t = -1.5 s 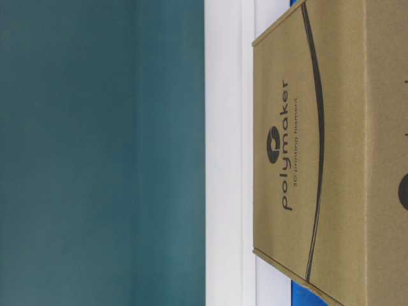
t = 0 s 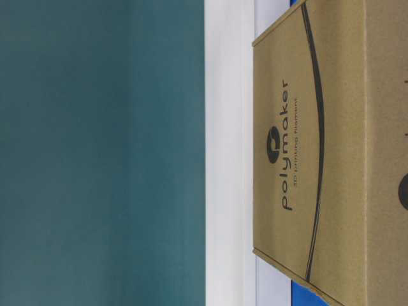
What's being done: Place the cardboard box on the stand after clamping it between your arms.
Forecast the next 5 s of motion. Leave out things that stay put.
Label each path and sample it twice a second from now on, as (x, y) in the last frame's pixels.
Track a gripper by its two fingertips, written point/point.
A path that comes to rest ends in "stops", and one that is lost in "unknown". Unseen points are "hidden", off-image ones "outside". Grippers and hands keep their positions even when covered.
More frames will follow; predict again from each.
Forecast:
brown cardboard box: (351, 150) (351, 150) (351, 150) (330, 149) (241, 145) (172, 141) (172, 135) (170, 148) (175, 153) (183, 150) (197, 146)
left gripper: outside (320, 286)/(331, 296) (316, 276)/(329, 287) (294, 272)/(308, 285) (203, 275)/(211, 293) (139, 266)/(142, 287) (138, 250)/(141, 266) (148, 248)/(150, 256) (152, 239)/(155, 246) (163, 236)/(165, 243) (175, 232)/(178, 239)
right gripper: outside (316, 2)/(326, 0) (312, 18)/(326, 7) (292, 26)/(305, 14) (205, 25)/(214, 9) (147, 25)/(152, 9) (169, 35)/(175, 19) (179, 54)/(185, 36) (179, 71)/(186, 58) (185, 78)/(191, 64) (198, 75)/(204, 60)

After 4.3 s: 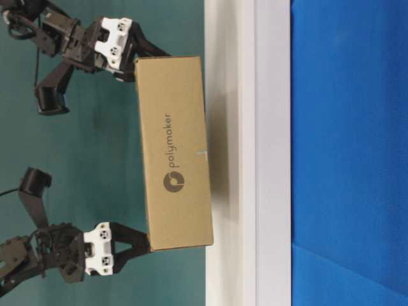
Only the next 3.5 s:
brown cardboard box: (175, 152) (194, 147) (201, 145) (202, 146) (202, 149) stops
left gripper: (154, 237)/(157, 244) (174, 234)/(176, 240) (176, 230)/(179, 237) (177, 232)/(180, 238) (165, 248)/(168, 253) (135, 271)/(139, 274) (100, 283)/(104, 287) (71, 293)/(76, 298)
right gripper: (178, 80)/(184, 66) (193, 75)/(199, 61) (204, 74)/(210, 58) (202, 69)/(209, 55) (184, 51)/(189, 43) (146, 27)/(151, 23) (100, 17)/(106, 14) (63, 9)/(69, 6)

